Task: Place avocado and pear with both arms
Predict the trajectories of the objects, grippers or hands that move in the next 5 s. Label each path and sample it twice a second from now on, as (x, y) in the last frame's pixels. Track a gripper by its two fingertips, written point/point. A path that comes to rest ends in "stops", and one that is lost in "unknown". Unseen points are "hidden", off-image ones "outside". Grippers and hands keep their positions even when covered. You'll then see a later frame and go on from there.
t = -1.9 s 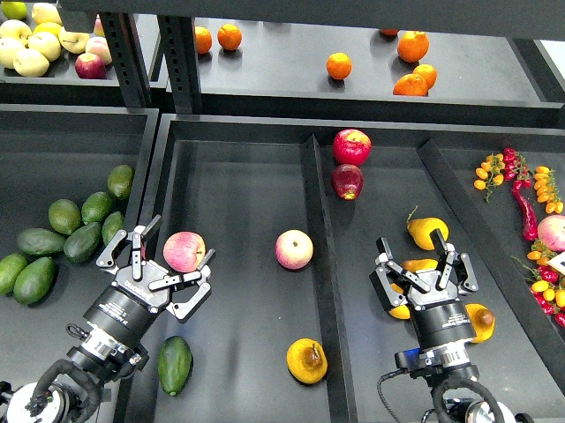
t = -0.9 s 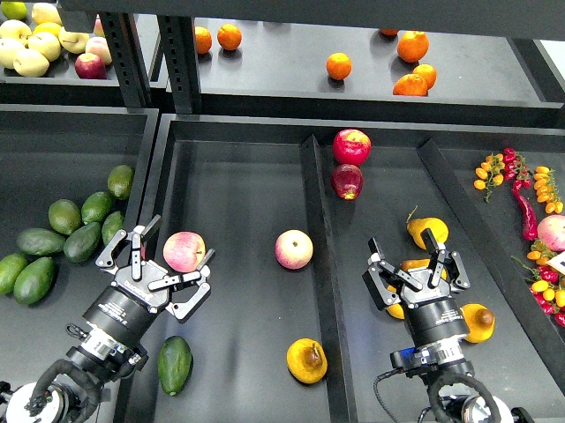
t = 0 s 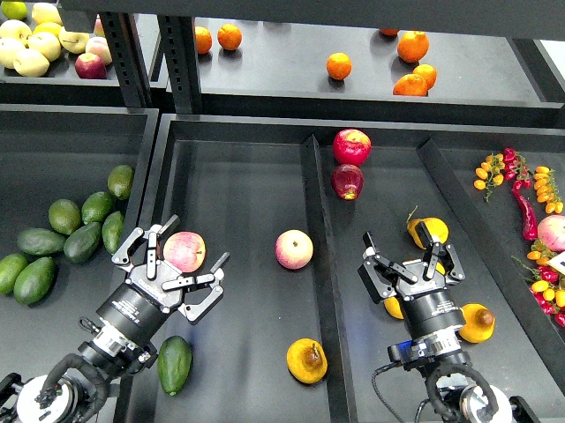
robot's left gripper: (178, 225)/(224, 259) (192, 211)/(237, 248) (260, 208)/(276, 267) (265, 234)/(237, 280) (234, 334)/(185, 349) (221, 351)/(171, 359) (212, 351)/(163, 356) (195, 351)/(146, 357) (195, 348)/(147, 354) (198, 349)/(151, 356) (198, 352)/(153, 359)
robot's right gripper: (411, 239)/(365, 246) (410, 226)/(364, 234) (413, 195)/(366, 201) (420, 157)/(375, 162) (416, 154)/(371, 159) (414, 146)/(369, 151) (414, 143)/(369, 148) (408, 144)/(363, 150) stops

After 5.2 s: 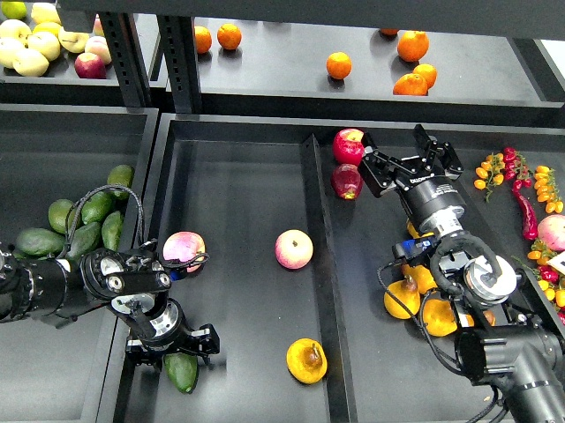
green avocado: (180, 366) (184, 365) (205, 337) (166, 252) (81, 237) (65, 271) (79, 284) (80, 290) (76, 291) (78, 294) (79, 288)
robot's left gripper: (199, 356)/(157, 363) (187, 357)/(172, 359) (219, 342)/(211, 345) (188, 252)/(180, 256) (81, 225)/(73, 231) (55, 260)/(45, 268) (86, 278)/(71, 289) (87, 279)/(62, 296) (91, 273)/(57, 296) (93, 201)/(59, 235) (83, 112)/(93, 163)
robot's right gripper: (409, 141)/(363, 147) (409, 144)/(363, 150) (409, 144)/(364, 151) (411, 145)/(364, 152) (412, 145)/(365, 151) (416, 151)/(369, 158) (419, 153)/(371, 160) (418, 153)/(371, 160) (418, 155)/(371, 162) (419, 158)/(372, 165) (412, 171)/(366, 178)

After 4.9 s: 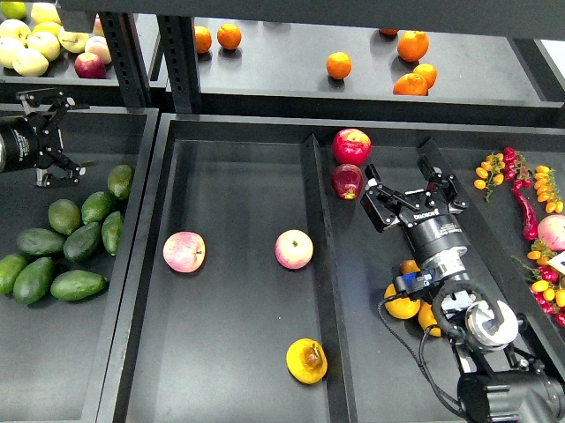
robot's left gripper: (84, 121)/(82, 171) (83, 119)/(121, 163) (77, 172)/(130, 197) (81, 215)/(134, 237) (91, 221)/(143, 245) (94, 226)/(145, 250) (100, 227)/(150, 252) (100, 227)/(151, 252) (104, 229)/(154, 254) stops
robot's right gripper: (414, 166)/(368, 173) (406, 182)/(360, 190) (401, 202)/(358, 217) (389, 218)/(351, 245) (363, 200)/(333, 241) (332, 276)/(321, 325) (327, 316)/(330, 366) (323, 327)/(328, 376) (315, 338)/(318, 377) (307, 347)/(308, 371) (305, 350)/(305, 358)

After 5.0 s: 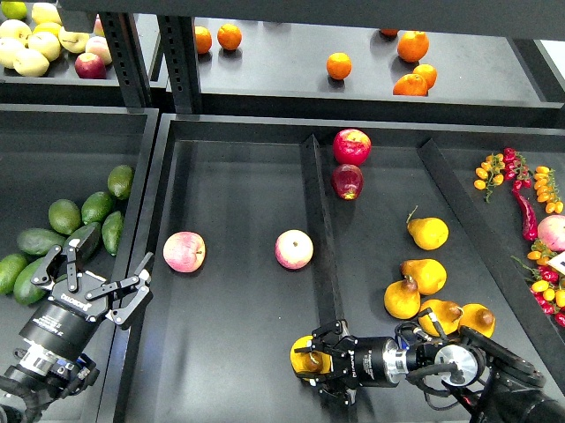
yellow pear: (311, 357) (338, 283) (393, 341) (412, 356) stops
robot's left gripper: (105, 232)/(155, 257) (104, 233)/(154, 258) (104, 237)/(154, 262) (104, 238)/(154, 263) (109, 241)/(158, 266) (111, 242)/(160, 267) (113, 243)/(161, 268) (115, 244)/(164, 270) (111, 241)/(160, 266) (105, 209)/(156, 235) (107, 136)/(163, 163)
robot's right gripper: (305, 350)/(305, 358) (307, 278)/(306, 286) (387, 332)/(385, 341) (409, 347)/(407, 359) (428, 331)/(419, 376) (448, 302)/(438, 349) (395, 214)/(365, 252) (338, 216)/(305, 249) (340, 233)/(305, 265) (366, 202)/(319, 228) (387, 162)/(338, 180)

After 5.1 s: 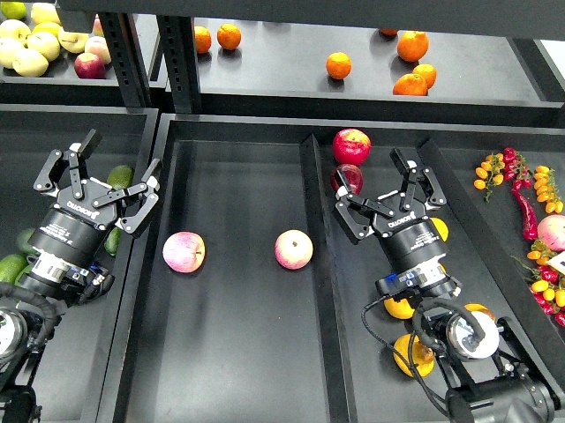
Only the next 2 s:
robot's left gripper: (110, 144)/(165, 171) (108, 215)/(159, 239) (126, 226)/(175, 252) (183, 250)/(227, 285) (189, 241)/(232, 277)
robot's right gripper: (389, 176)/(341, 190) (381, 234)/(335, 247) (379, 228)/(333, 242) (374, 236)/(328, 251) (370, 236)/(324, 252)

